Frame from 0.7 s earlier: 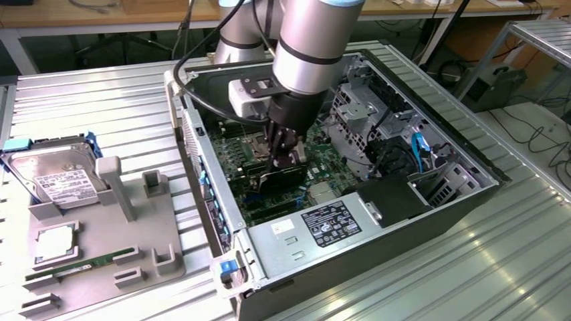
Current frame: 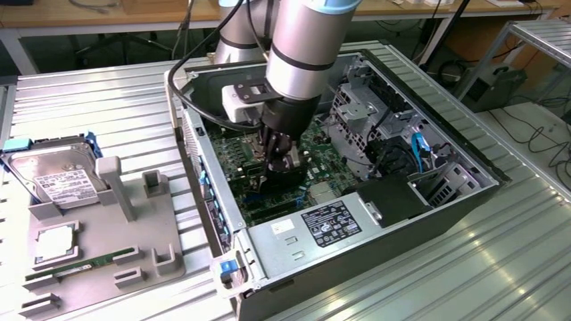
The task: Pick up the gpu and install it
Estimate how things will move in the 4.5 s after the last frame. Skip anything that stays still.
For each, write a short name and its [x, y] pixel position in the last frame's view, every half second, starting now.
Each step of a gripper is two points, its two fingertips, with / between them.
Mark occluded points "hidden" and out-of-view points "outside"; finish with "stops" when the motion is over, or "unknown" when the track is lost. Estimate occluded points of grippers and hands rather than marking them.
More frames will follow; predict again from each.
gripper: [268, 171]/[268, 171] [267, 173]/[267, 173] [266, 174]/[266, 174] [267, 173]/[267, 173] [272, 170]/[272, 170] [279, 168]/[280, 168] [285, 165]/[285, 165] [290, 161]/[290, 161] stops

